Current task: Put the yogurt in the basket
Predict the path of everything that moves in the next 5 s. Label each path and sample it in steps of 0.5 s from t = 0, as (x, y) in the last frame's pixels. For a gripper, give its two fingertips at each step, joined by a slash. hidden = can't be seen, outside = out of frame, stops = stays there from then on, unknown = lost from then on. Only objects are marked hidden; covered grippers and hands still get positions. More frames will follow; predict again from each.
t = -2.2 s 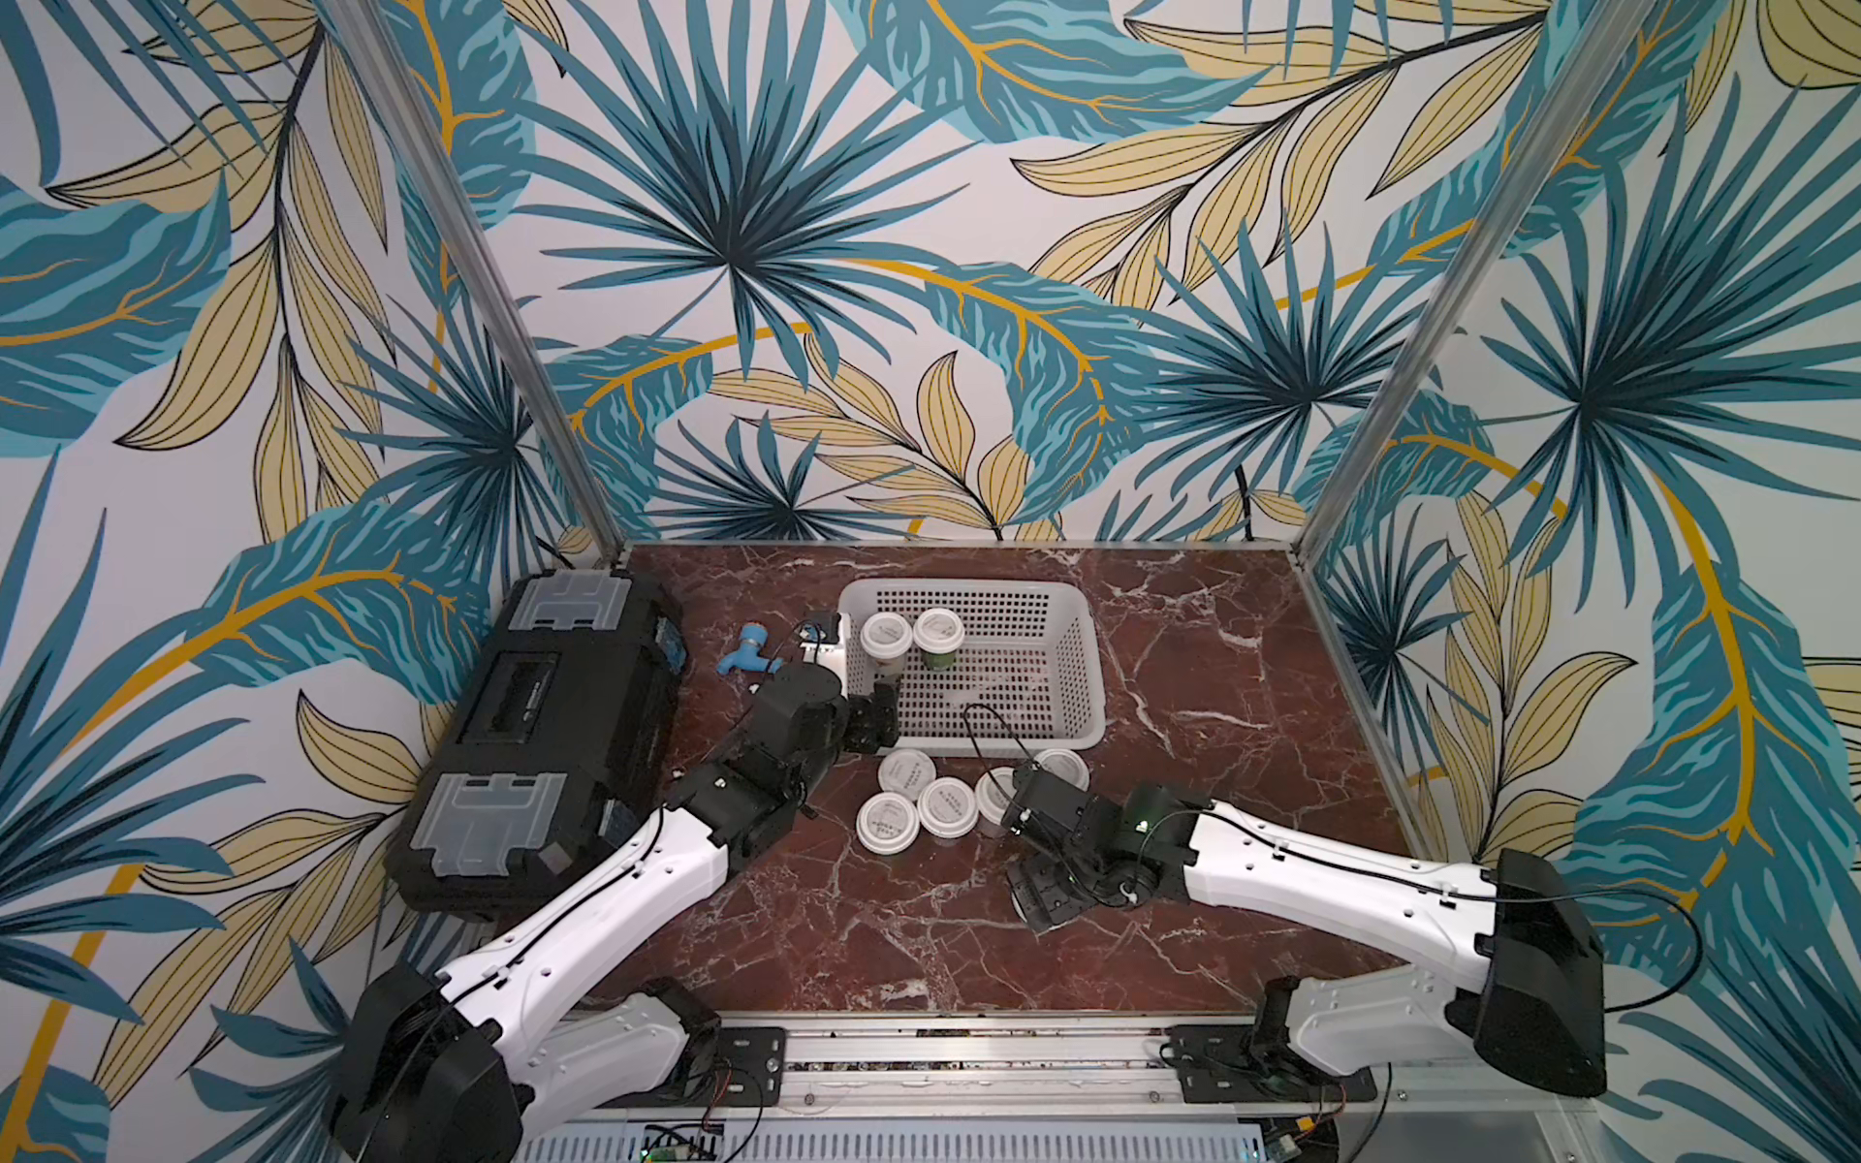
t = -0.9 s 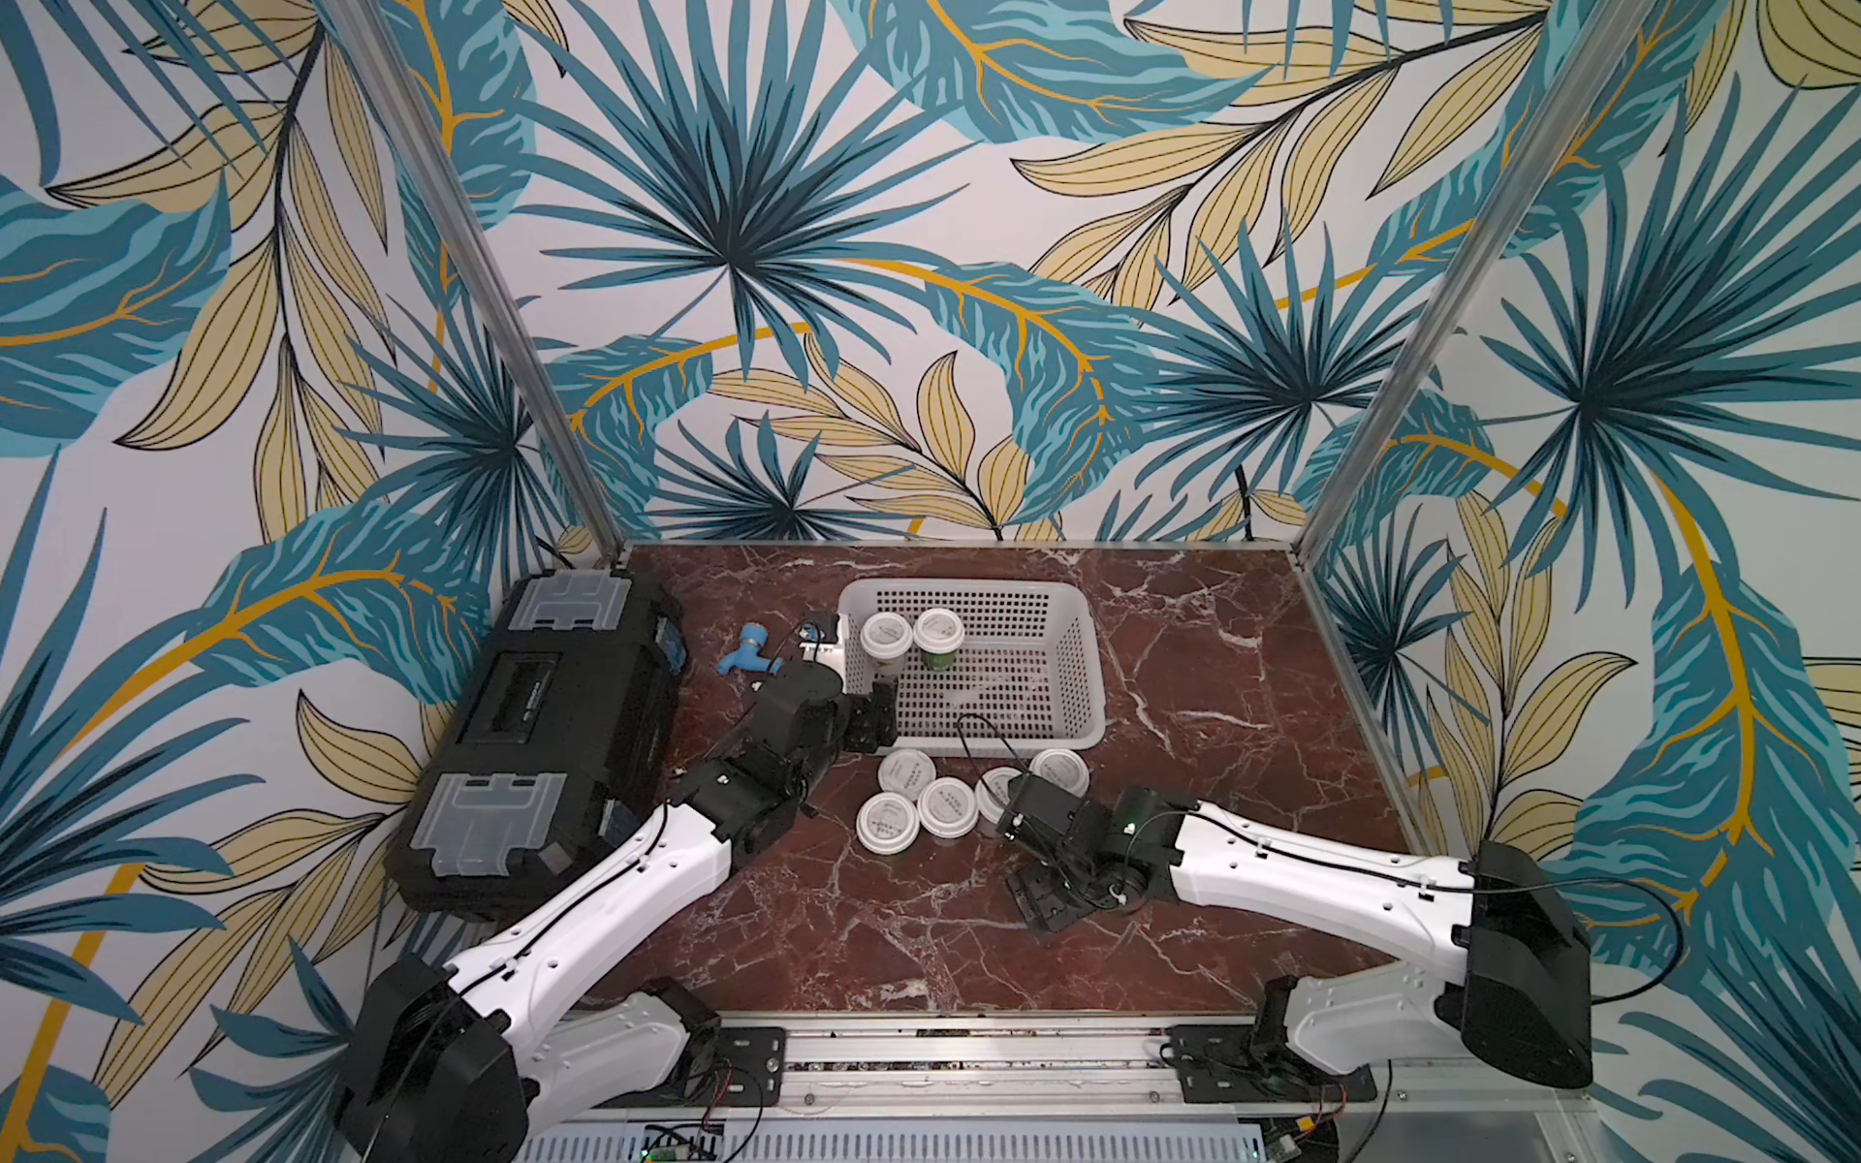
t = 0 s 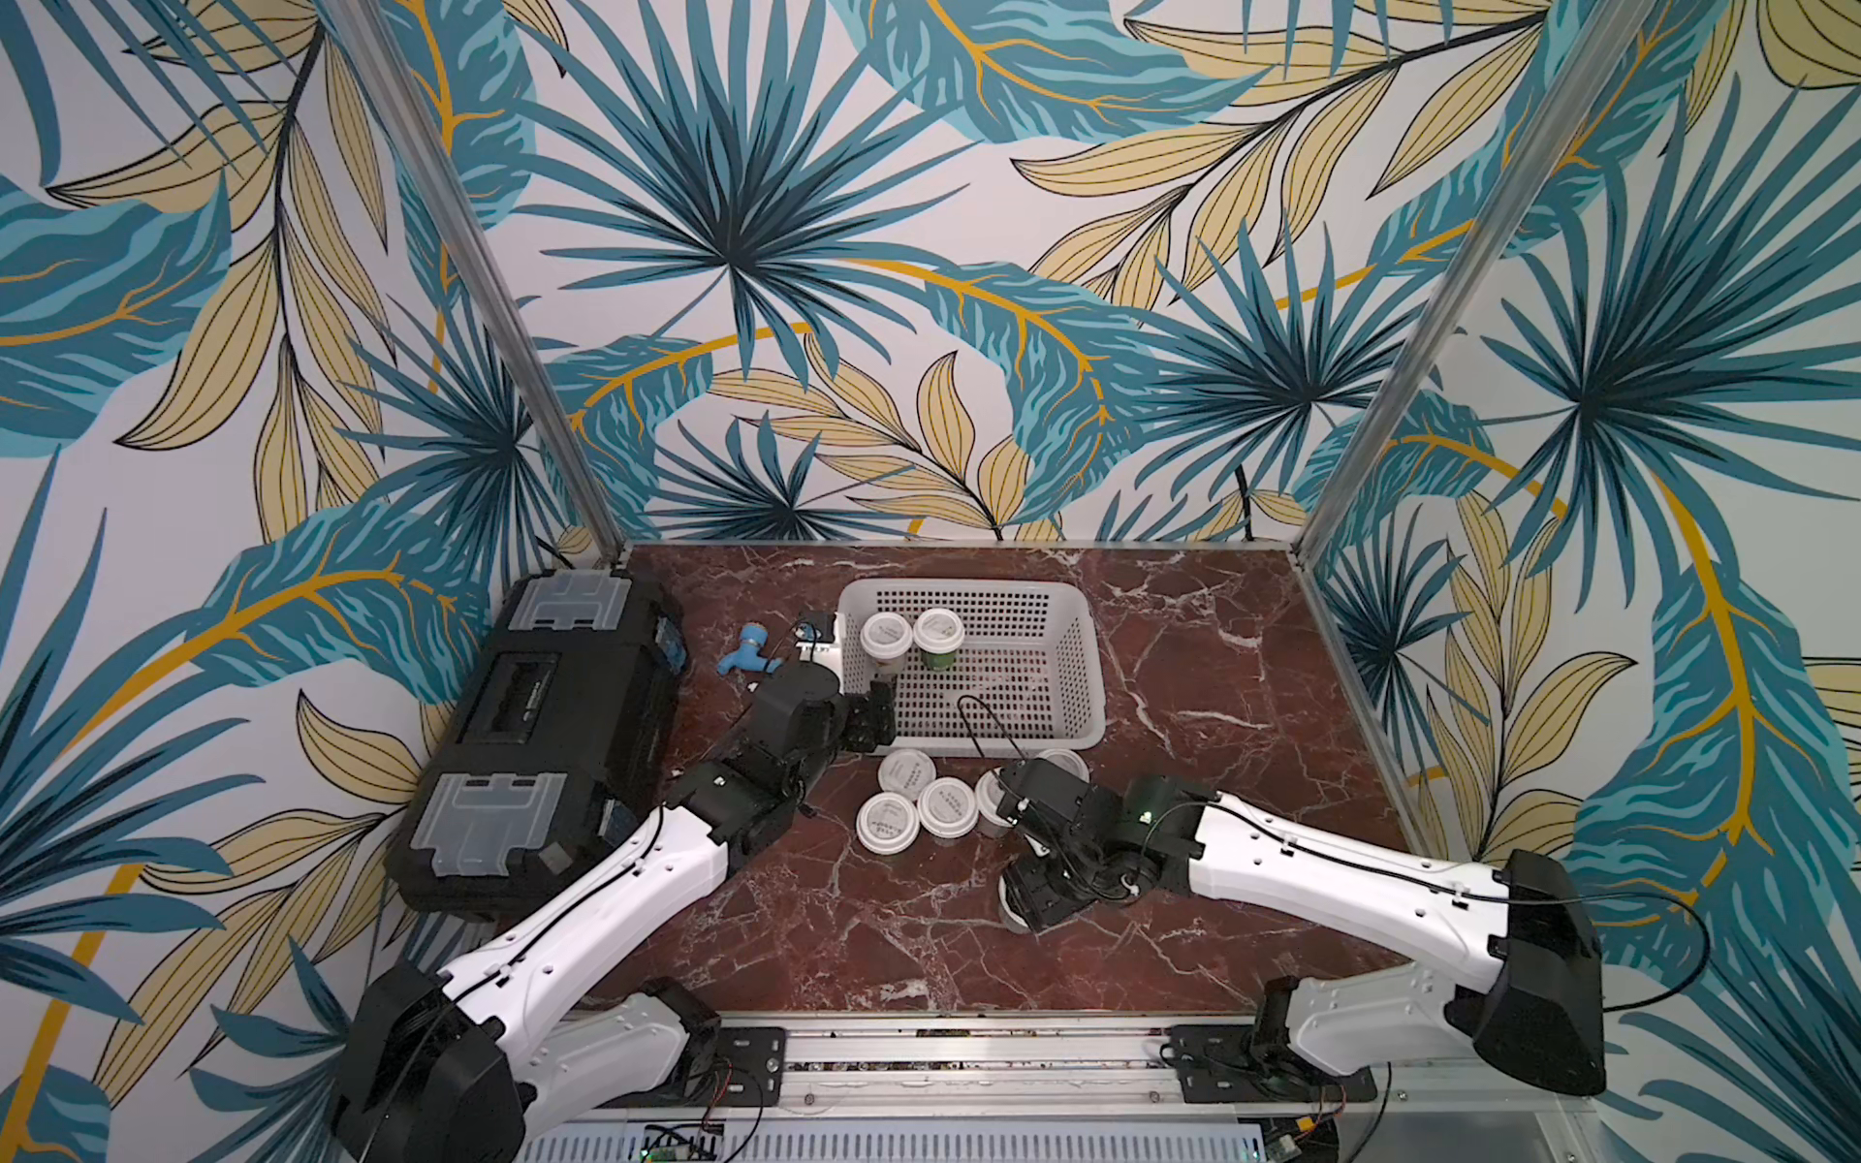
white-lidded yogurt cup: (1027, 896) (997, 829) (1001, 744) (1005, 659) (1007, 633) (998, 631) stops
robot's left gripper: (828, 675)/(892, 679) (816, 672)/(882, 675) (806, 674)/(872, 675) (806, 675)/(871, 677) (811, 680)/(875, 682) (816, 683)/(879, 686) (817, 683)/(880, 687) (817, 683)/(880, 687) (817, 683)/(880, 687) (817, 684)/(881, 687) (872, 662)/(925, 669)
robot's right gripper: (1014, 906)/(1058, 881) (982, 843)/(1025, 816) (998, 732)/(1042, 714) (986, 648)/(1027, 636) (990, 622)/(1031, 610) (980, 625)/(1020, 615) (977, 624)/(1018, 615) (968, 626)/(1016, 618) (963, 629)/(1020, 621) (979, 605)/(1027, 600) (1015, 645)/(1062, 641)

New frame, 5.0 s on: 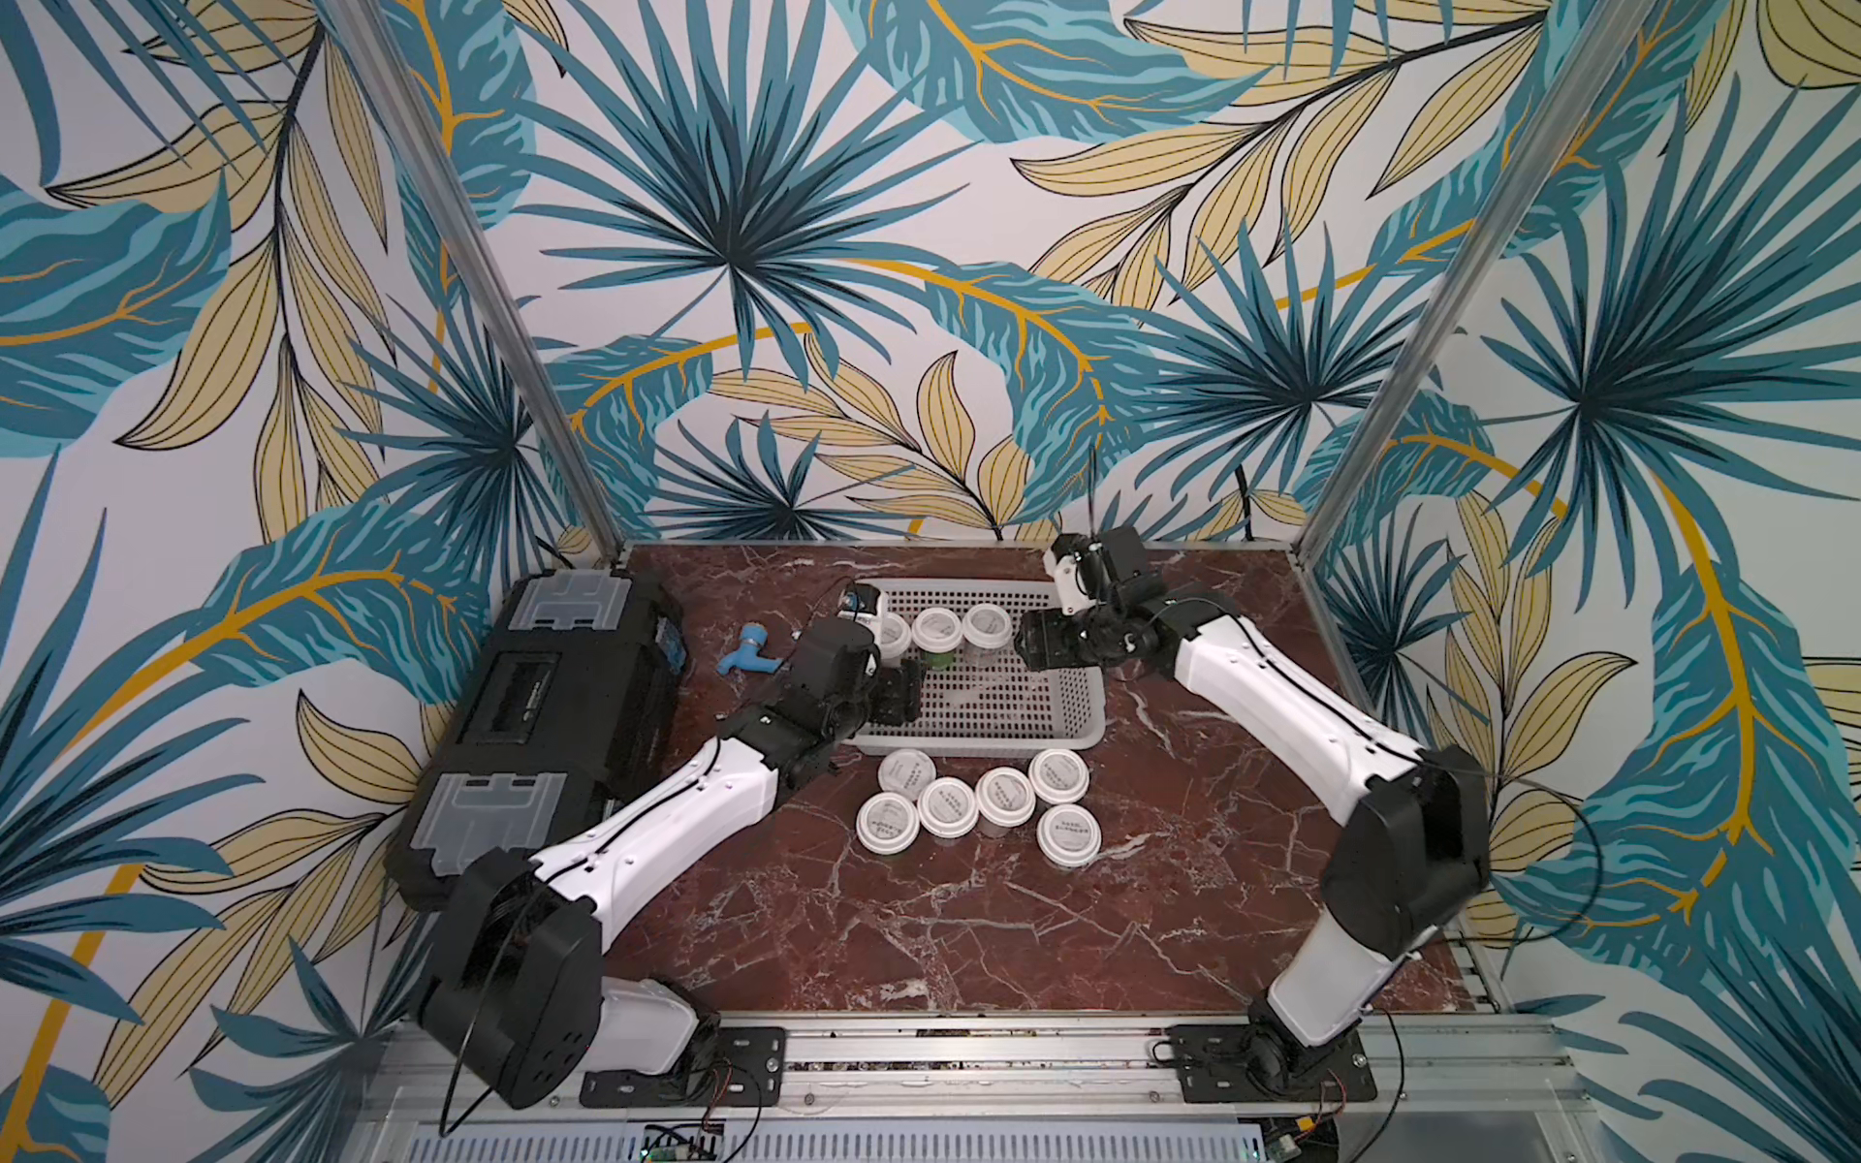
robot's left gripper: (872, 662)/(925, 669) (952, 595)/(996, 604) (956, 625)/(998, 633) (967, 613)/(1009, 620) (968, 617)/(1009, 624) (972, 618)/(1013, 626) (980, 617)/(1021, 626) (961, 594)/(1006, 605) (907, 623)/(957, 634) (883, 620)/(936, 628) (878, 619)/(930, 627)
robot's right gripper: (1015, 645)/(1062, 641) (1106, 638)/(1162, 634) (1126, 643)/(1183, 641) (1123, 642)/(1180, 640) (1122, 644)/(1178, 641) (1121, 644)/(1178, 641) (1121, 644)/(1178, 641) (1112, 651)/(1168, 647) (1100, 713)/(1156, 707) (1069, 822)/(1129, 805) (1052, 845)/(1115, 823)

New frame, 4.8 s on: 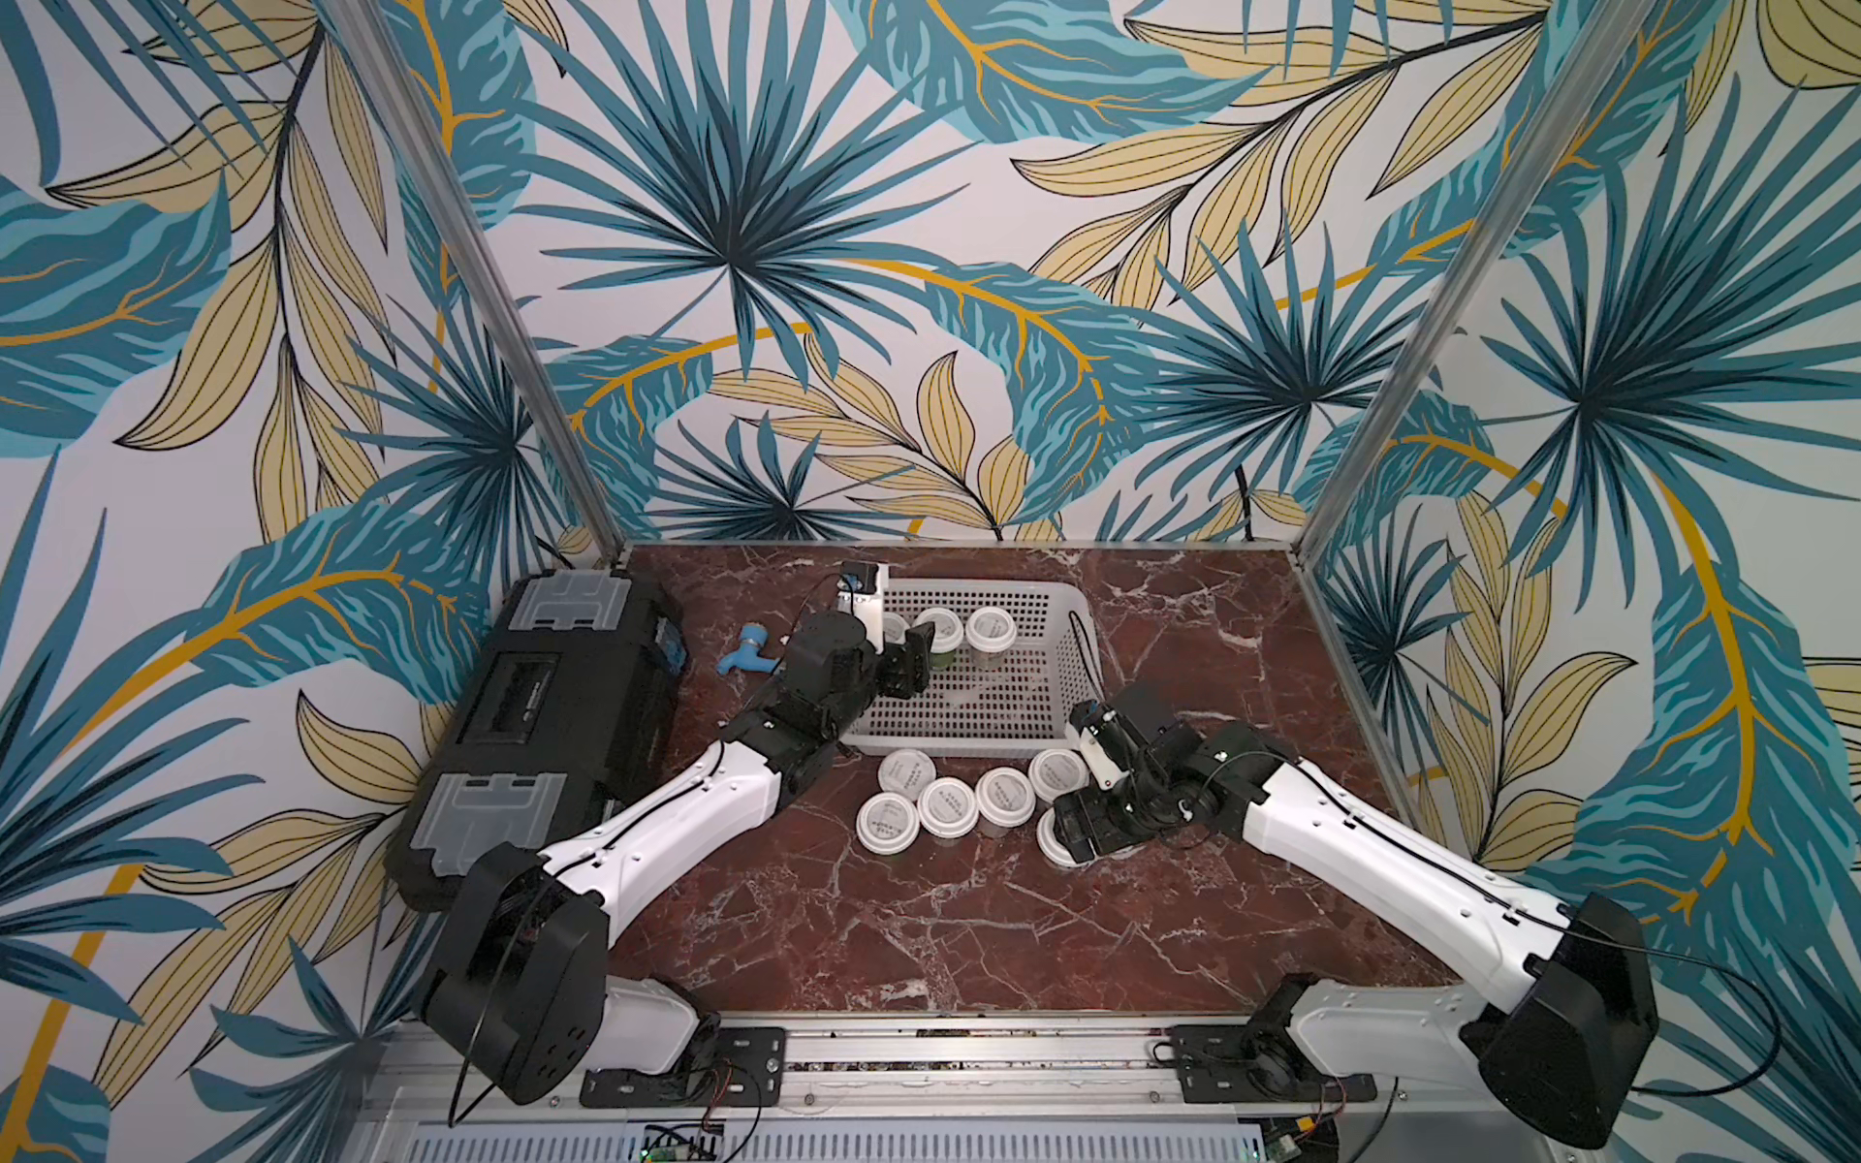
white-lidded yogurt cup: (1070, 837) (1070, 837) (1070, 837) (1070, 837) (1068, 837) (1074, 835) (1079, 834) (1074, 825) (1068, 804) (1051, 767) (1043, 708)
robot's right gripper: (1057, 838)/(1117, 817) (1050, 849)/(1114, 826) (1047, 853)/(1107, 830) (1048, 847)/(1100, 826) (1045, 845)/(1094, 825) (1054, 845)/(1100, 825) (1060, 845)/(1106, 823) (1057, 838)/(1103, 816) (1051, 817)/(1098, 795) (1034, 781)/(1079, 758) (1024, 718)/(1069, 700)

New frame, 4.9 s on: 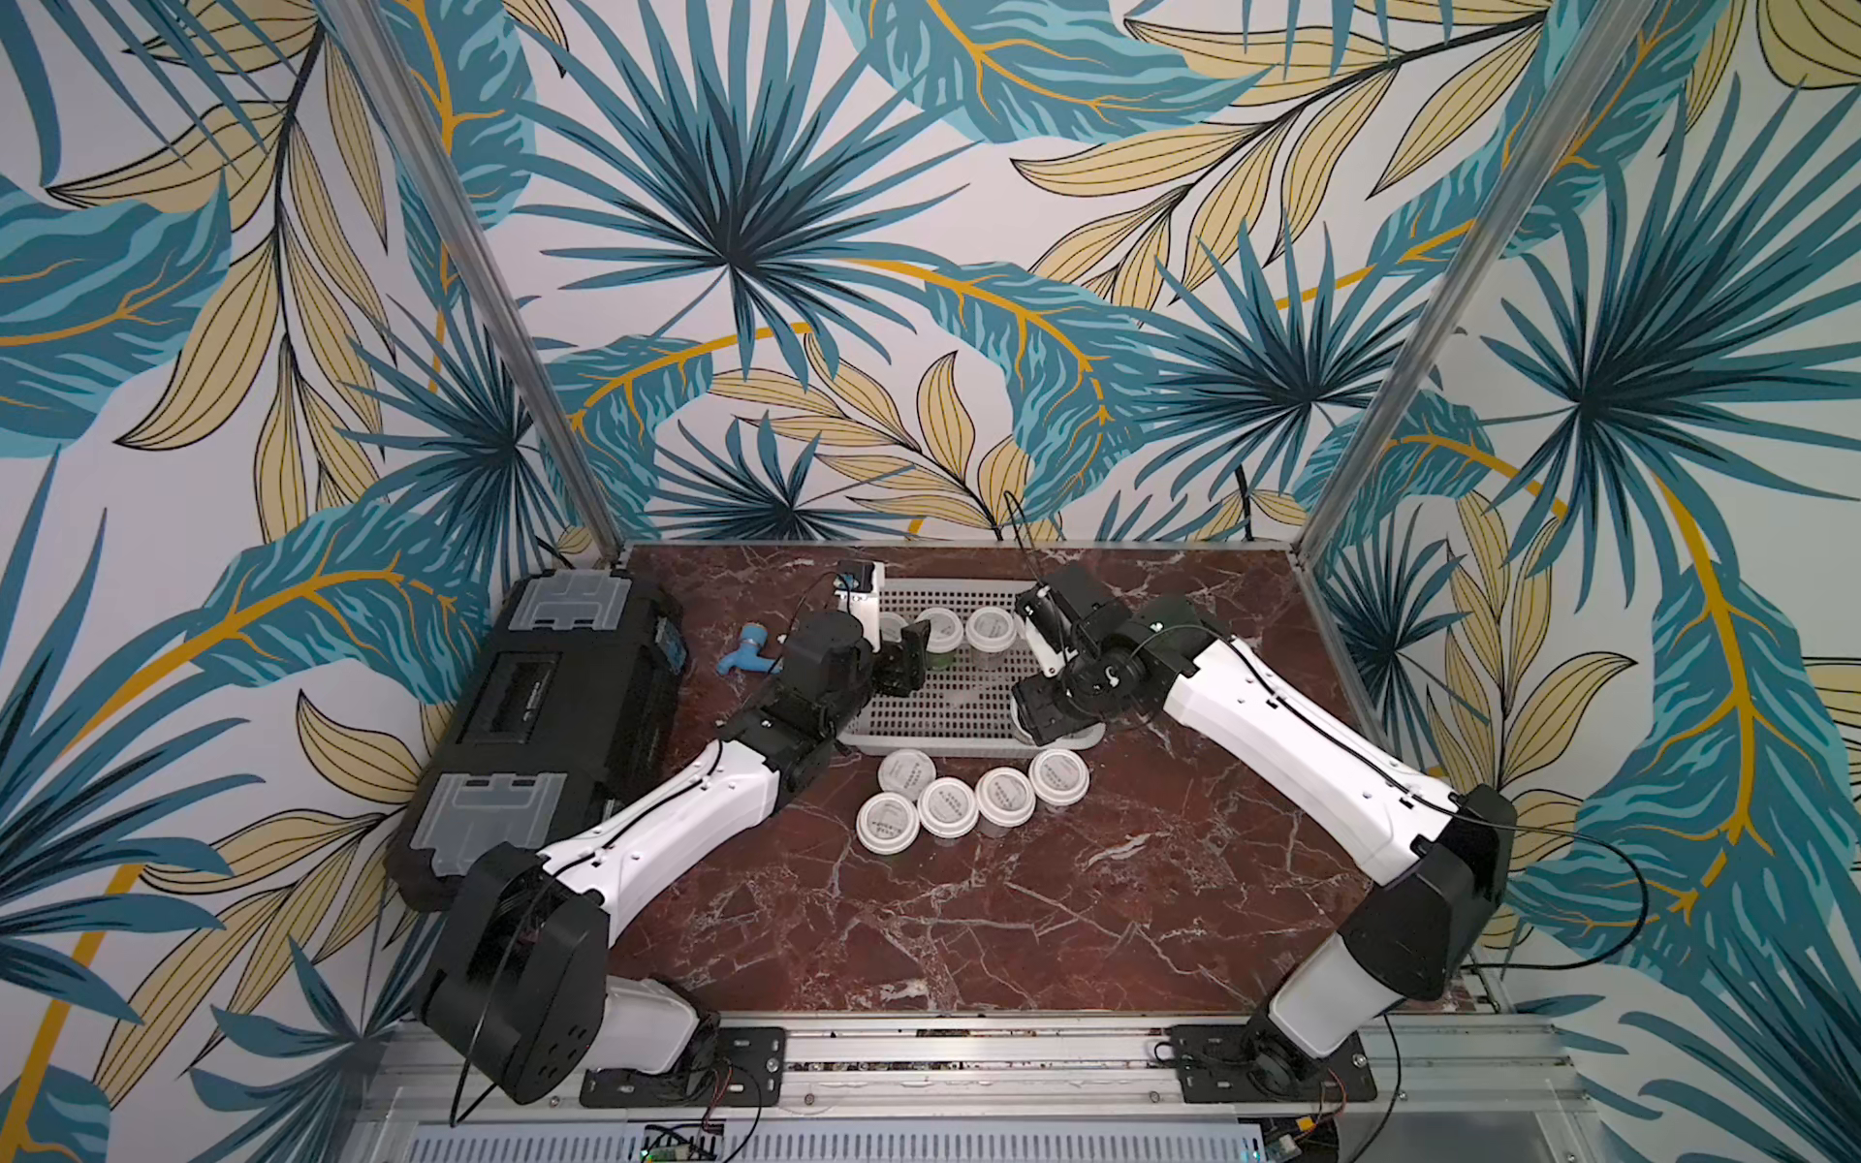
white-lidded yogurt cup: (1044, 715) (1038, 663) (1044, 645) stops
robot's right gripper: (1024, 726)/(1069, 707) (1019, 673)/(1062, 660) (1027, 651)/(1069, 640) (1035, 626)/(1075, 617) (1034, 619)/(1073, 611) (1033, 620)/(1071, 613) (1030, 624)/(1070, 617) (1018, 616)/(1066, 608) (1047, 616)/(1071, 613) (1038, 636)/(1057, 633) (1036, 636)/(1054, 633)

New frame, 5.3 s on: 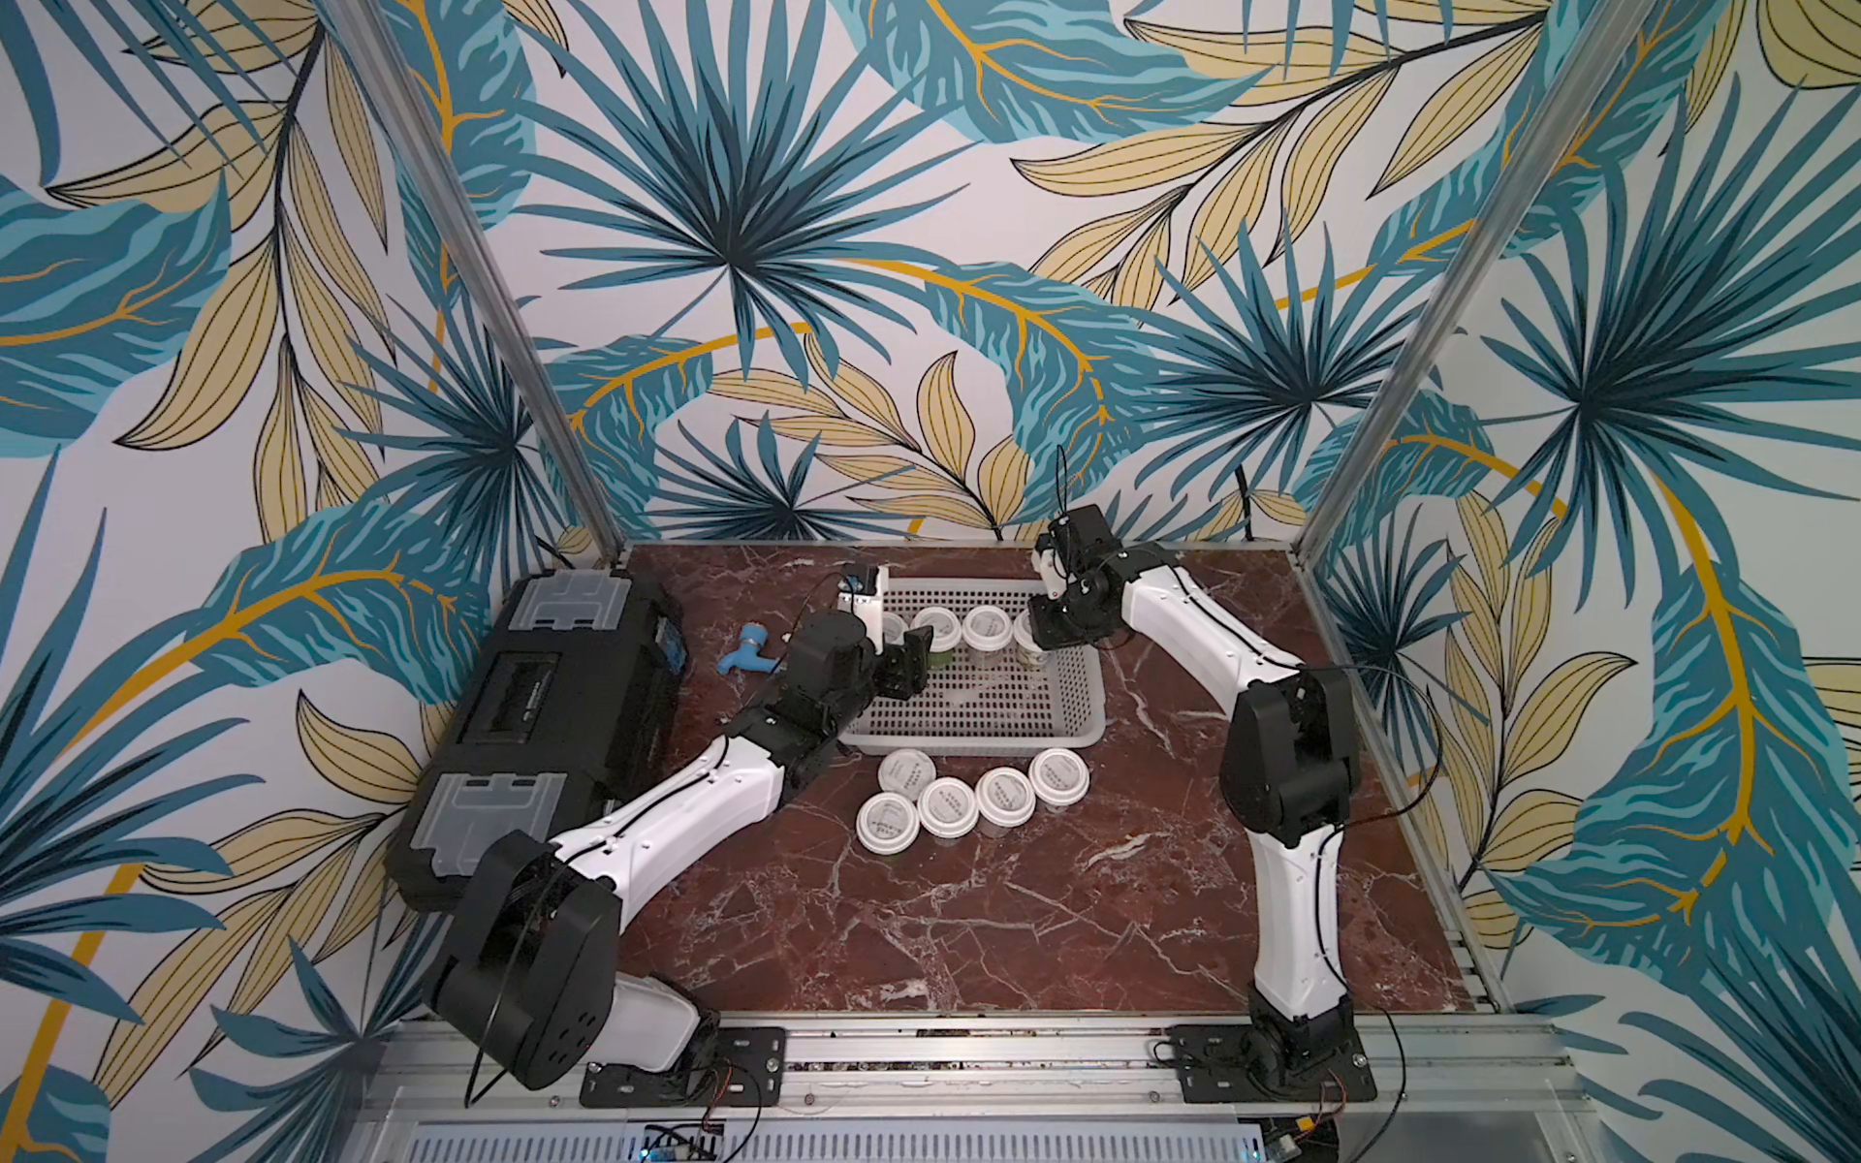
robot's left gripper: (879, 623)/(930, 631) (879, 623)/(930, 631) (879, 623)/(930, 631) (879, 623)/(930, 631) (879, 625)/(930, 632) (879, 625)/(930, 633) (879, 625)/(930, 633) (879, 625)/(930, 633) (879, 625)/(930, 633) (880, 629)/(932, 637) (856, 667)/(918, 682)
robot's right gripper: (1034, 634)/(1053, 631) (1033, 628)/(1052, 625) (1028, 627)/(1050, 624) (1023, 638)/(1046, 634) (1018, 627)/(1043, 623) (1030, 627)/(1057, 622) (1027, 642)/(1053, 637) (1020, 631)/(1046, 627) (1019, 633)/(1045, 629) (1025, 623)/(1070, 612) (1031, 620)/(1095, 605)

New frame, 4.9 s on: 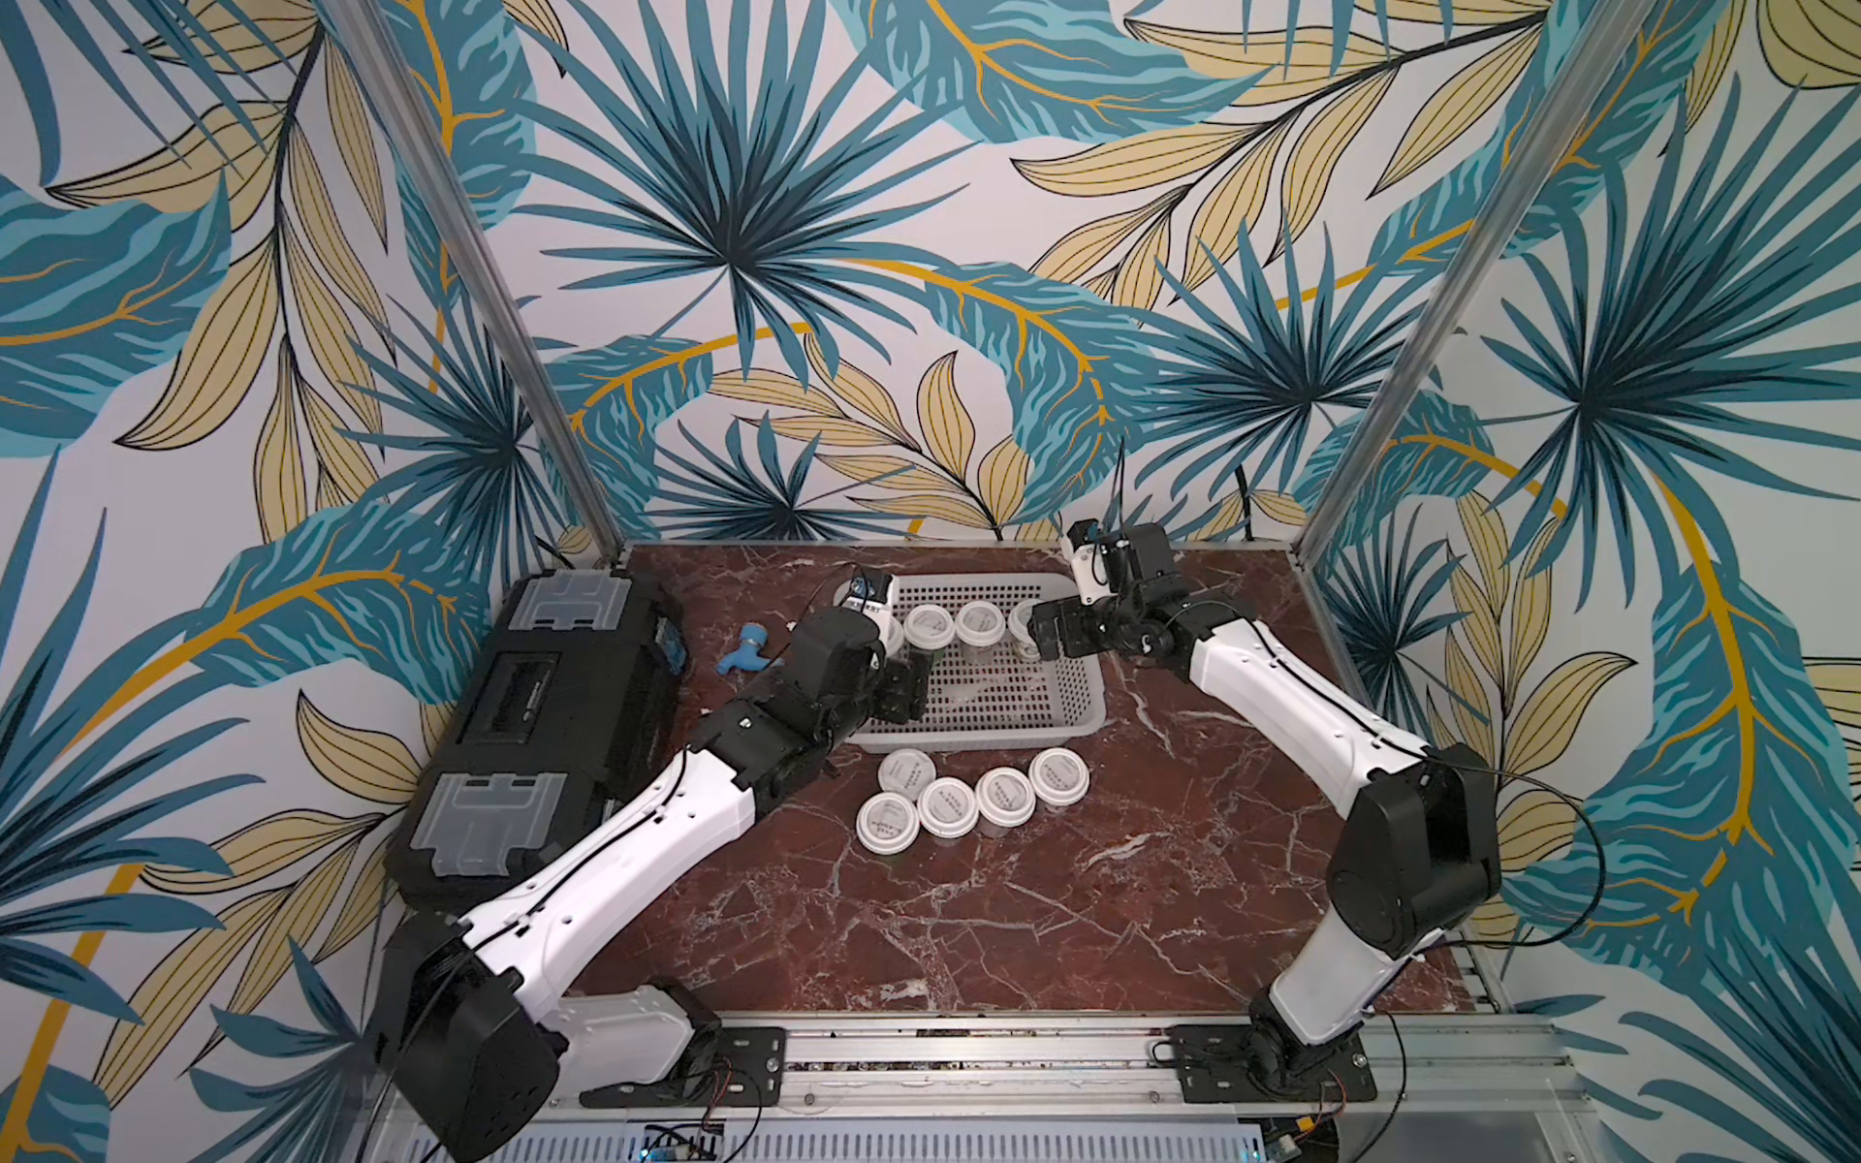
robot's left gripper: (874, 645)/(932, 658) (814, 723)/(884, 740) (819, 770)/(897, 792) (841, 791)/(910, 814) (853, 805)/(922, 830) (867, 804)/(934, 826) (862, 803)/(929, 823) (851, 806)/(917, 825) stops

